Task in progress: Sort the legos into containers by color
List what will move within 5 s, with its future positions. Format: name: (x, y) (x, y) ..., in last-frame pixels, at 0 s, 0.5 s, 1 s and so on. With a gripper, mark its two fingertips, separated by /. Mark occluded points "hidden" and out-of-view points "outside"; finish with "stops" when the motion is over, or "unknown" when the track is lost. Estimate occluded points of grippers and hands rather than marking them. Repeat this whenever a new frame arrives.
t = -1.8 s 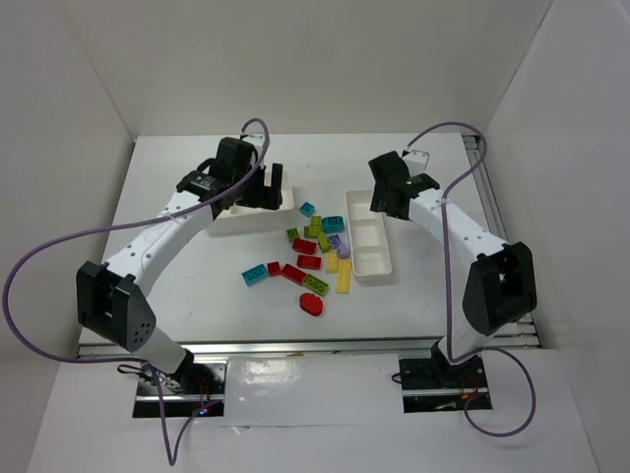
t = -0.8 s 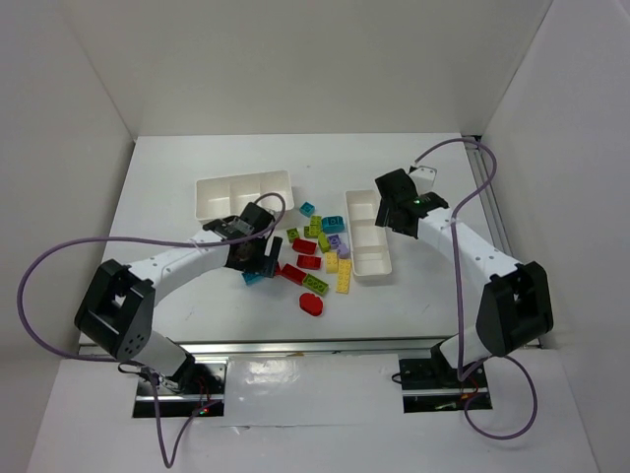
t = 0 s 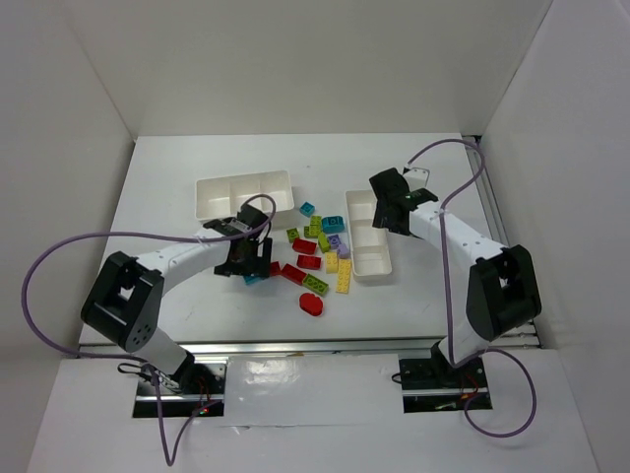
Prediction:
long teal brick: (255, 274) (251, 272) (258, 240) (266, 208) (271, 192) (277, 202) hidden hidden hidden hidden (278, 203)
rounded teal brick with printed picture: (333, 224) (333, 224) (333, 224) (333, 224) (333, 224) (333, 224) (333, 224) (333, 224) (331, 223) (329, 223) (319, 200)
robot's left gripper: (230, 275)/(261, 277) (240, 268)/(260, 269) (251, 245)/(261, 245) (263, 192)/(273, 191) (265, 184)/(279, 183) (293, 190)/(316, 192) (315, 211)/(339, 220) (315, 217)/(338, 228) (324, 213)/(343, 223) (324, 216)/(340, 226) (325, 205)/(334, 209)
robot's right gripper: (390, 224)/(421, 232) (388, 225)/(420, 232) (388, 221)/(419, 228) (390, 217)/(422, 225) (391, 215)/(422, 224) (384, 217)/(416, 226) (405, 219)/(436, 234) (409, 220)/(440, 236) (409, 221)/(440, 236) (408, 215)/(439, 231) (403, 197)/(434, 211)

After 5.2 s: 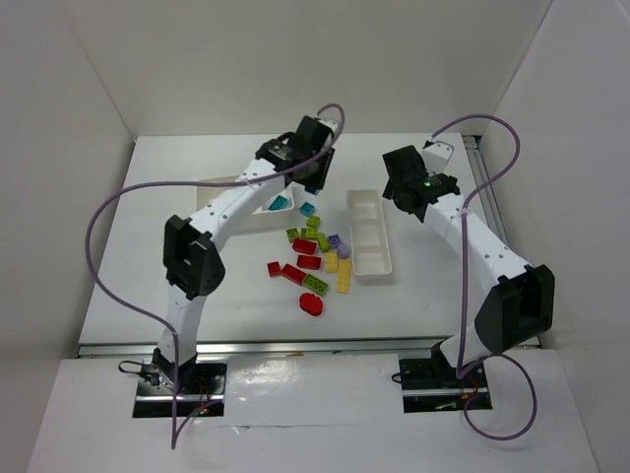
rounded teal brick with printed picture: (313, 185) (268, 191) (282, 198) (281, 198) (280, 199) (274, 200) (274, 200) (274, 200) (274, 200) (281, 199) hidden
small teal brick: (307, 209) (307, 209) (307, 209) (307, 209) (307, 209) (307, 209) (307, 208) (307, 183) (269, 184) (276, 193) hidden
robot's left gripper: (309, 179)/(320, 182) (262, 187)/(275, 186) (294, 182)/(307, 183) (308, 199)/(329, 204) (302, 196)/(322, 200) (298, 203)/(315, 207) (306, 208)/(313, 209) (302, 176)/(311, 176) (264, 180)/(274, 180) (279, 185)/(298, 187) (309, 211)/(331, 216)
robot's right gripper: (402, 193)/(434, 206) (398, 196)/(429, 208) (398, 196)/(429, 208) (398, 196)/(430, 209) (397, 198)/(428, 210) (397, 200)/(429, 211) (396, 200)/(428, 210) (395, 204)/(427, 213) (392, 202)/(424, 212) (392, 204)/(423, 214) (392, 208)/(424, 218)

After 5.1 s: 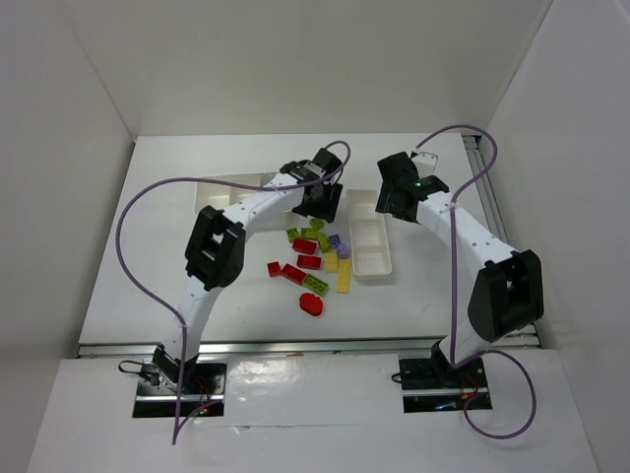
small lime green brick: (317, 223) (317, 224) (331, 209) (357, 192) (366, 203) (367, 210) stops
small lime green brick: (292, 235) (292, 235) (292, 235) (292, 235) (292, 235) (292, 235) (293, 234) (293, 234) (289, 236) (289, 233) (307, 211)
robot's left gripper: (308, 216)/(329, 221) (310, 223)/(327, 227) (319, 210)/(332, 213) (354, 187)/(363, 188) (354, 193)/(372, 195) (308, 208)/(320, 210) (276, 223)/(294, 223) (276, 228)/(295, 227) (281, 231)/(299, 229) (278, 238)/(292, 237) (305, 203)/(316, 203)
robot's right gripper: (392, 209)/(424, 218) (392, 210)/(424, 219) (394, 208)/(426, 218) (415, 200)/(448, 215) (428, 199)/(461, 216) (420, 203)/(452, 218) (414, 205)/(446, 218) (412, 206)/(444, 219) stops

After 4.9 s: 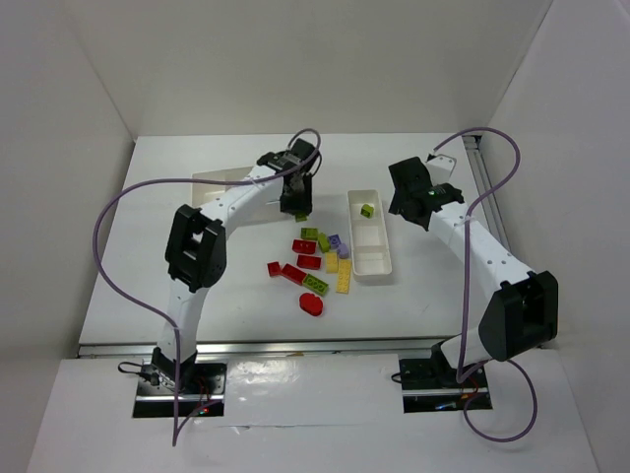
small lime green brick: (300, 215) (344, 197) (356, 210) (359, 214) stops
robot's left gripper: (295, 214)/(306, 214) (343, 196)/(353, 196) (351, 197)/(371, 197) (343, 191)/(363, 192) (327, 192)/(346, 194) (320, 193)/(337, 194) (306, 196)/(324, 196) (306, 196)/(323, 197) (303, 198)/(320, 198) (296, 195)/(314, 195) (296, 196)/(314, 196)
robot's right gripper: (408, 209)/(440, 221) (422, 200)/(454, 216) (428, 199)/(460, 217) (425, 200)/(457, 217) (416, 206)/(449, 221) (391, 214)/(416, 220) (379, 226)/(398, 229) (376, 204)/(390, 206) (359, 199)/(373, 199) (359, 206)/(375, 206) (356, 208)/(371, 208)

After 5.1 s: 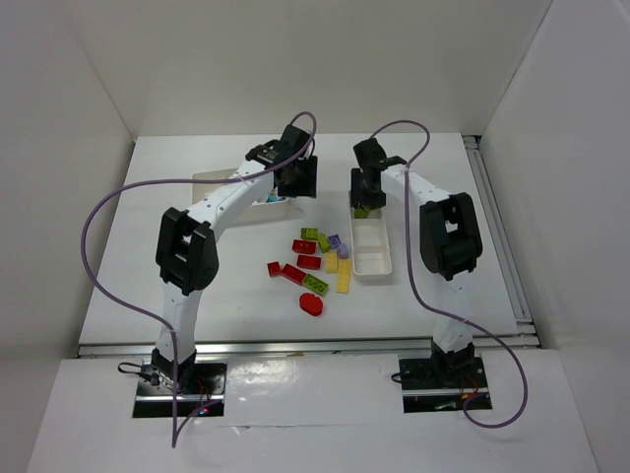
wide white three-compartment tray: (240, 195) (240, 195) (240, 195) (240, 195) (240, 195) (243, 202) (246, 212) stops
small lime green brick: (365, 210) (363, 207) (354, 178) (286, 157) (270, 171) (266, 179) (260, 190) (255, 208) (257, 222) stops
robot's left gripper: (296, 196)/(314, 196) (295, 199)/(313, 199) (277, 188)/(295, 186) (172, 172)/(189, 162) (192, 159)/(206, 150) (202, 191)/(214, 184) (202, 203)/(218, 194) (192, 184)/(210, 175) (206, 165)/(226, 157) (213, 165)/(234, 158) (214, 166)/(234, 159)
robot's right gripper: (356, 207)/(371, 208) (362, 205)/(367, 205) (358, 178)/(363, 178) (286, 160)/(291, 159) (271, 175)/(276, 173) (268, 172)/(273, 170) (261, 191)/(266, 190) (243, 203)/(264, 194) (357, 182)/(377, 186) (353, 212)/(369, 214) (357, 212)/(362, 212)

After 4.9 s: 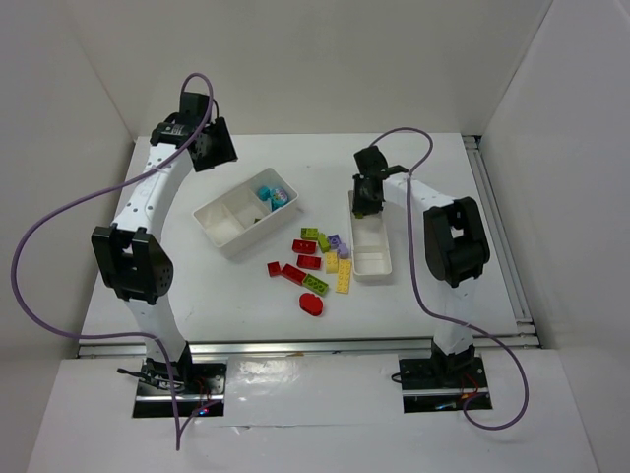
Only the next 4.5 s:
small lime green brick: (358, 214) (356, 195) (264, 174) (246, 215) (247, 216) hidden hidden hidden hidden (247, 216)
small red brick: (274, 268) (274, 268) (274, 268) (274, 268) (274, 268) (274, 268) (274, 268) (274, 268) (273, 266) (265, 211)
robot's left gripper: (214, 165)/(234, 159) (212, 165)/(232, 159) (187, 162)/(208, 154) (175, 161)/(197, 150) (243, 167)/(265, 164) (298, 238)/(320, 243) (264, 263)/(286, 263) (262, 262)/(281, 258) (268, 266)/(276, 265) (252, 207)/(261, 204)
robot's right gripper: (356, 213)/(363, 213) (352, 187)/(357, 188) (257, 167)/(262, 166) (233, 197)/(253, 191) (323, 165)/(342, 164) (377, 188)/(397, 193) (379, 191)/(400, 196) (378, 193)/(399, 198) stops

